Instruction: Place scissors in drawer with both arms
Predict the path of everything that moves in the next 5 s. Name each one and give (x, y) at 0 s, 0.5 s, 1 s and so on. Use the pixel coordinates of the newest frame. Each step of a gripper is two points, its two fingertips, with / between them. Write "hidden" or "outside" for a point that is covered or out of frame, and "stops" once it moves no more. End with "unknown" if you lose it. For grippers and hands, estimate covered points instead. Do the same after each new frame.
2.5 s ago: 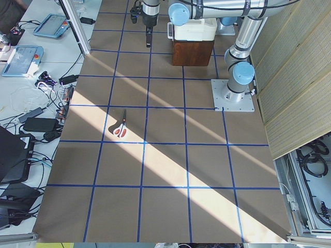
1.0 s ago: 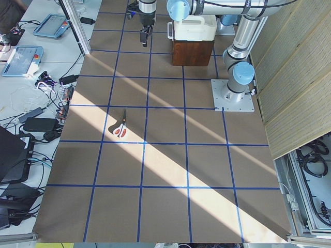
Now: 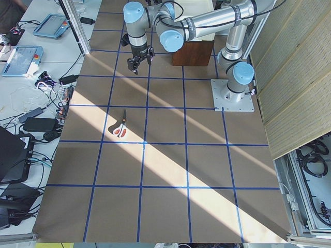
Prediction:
orange-handled scissors: (122, 127) (122, 127) (122, 127) (122, 127) (122, 127) (122, 127) (122, 127) (123, 127) (124, 126) (124, 125) (123, 118)
robot's left gripper: (137, 74)/(149, 65) (129, 94)/(144, 89) (122, 111)/(138, 110) (121, 121)/(136, 122) (121, 124)/(135, 125) (119, 124)/(134, 125) (119, 125)/(133, 126) (121, 126)/(132, 127) (125, 126)/(127, 126) (124, 124)/(125, 124) (123, 119)/(125, 120)
robot's right gripper: (159, 13)/(151, 11) (163, 18)/(152, 19) (165, 26)/(154, 30) (165, 29)/(156, 33) (168, 29)/(159, 34) (167, 28)/(157, 33) (168, 29)/(160, 34) (169, 30)/(161, 35) stops

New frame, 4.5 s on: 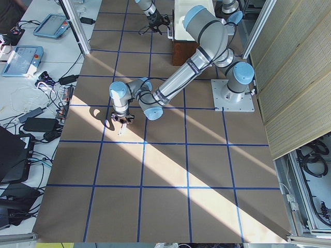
orange-handled scissors: (124, 125) (123, 117) (124, 109) (124, 101) (125, 94) (125, 93) (125, 90) (125, 87) (129, 74) (134, 55) (142, 44)
wooden drawer with white handle: (184, 35) (183, 35) (180, 35) (175, 35) (170, 35) (165, 35) (162, 35) (160, 35) stops
robot's left gripper: (124, 124)/(125, 124) (123, 119)/(125, 119) (124, 106)/(125, 107) (125, 95)/(127, 95) (126, 93)/(127, 93) (126, 93)/(127, 93) (125, 93)/(127, 93) (125, 90)/(127, 90) (127, 76)/(128, 76) (133, 57)/(134, 57) (141, 42)/(143, 42)
robot's right gripper: (170, 31)/(163, 35) (170, 31)/(163, 36) (168, 32)/(164, 34) (163, 32)/(160, 34) (156, 33)/(153, 35) (150, 33)/(147, 35) (144, 33)/(139, 34) (143, 31)/(136, 32) (146, 16)/(134, 16) outside outside

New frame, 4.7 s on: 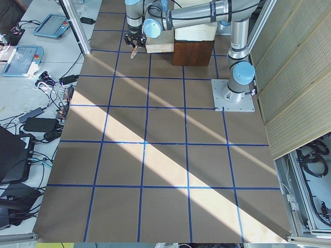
orange-handled scissors: (136, 49) (144, 42) (152, 34) (156, 32) (156, 35) (156, 38) stops
robot's left gripper: (135, 51)/(137, 51) (144, 38)/(146, 39) (152, 33)/(153, 33) (158, 34)/(159, 34) (157, 35)/(161, 35) (154, 33)/(165, 33) (151, 30)/(162, 27) (145, 29)/(154, 23) (143, 33)/(147, 23) (146, 41)/(148, 30) (151, 43)/(151, 32)

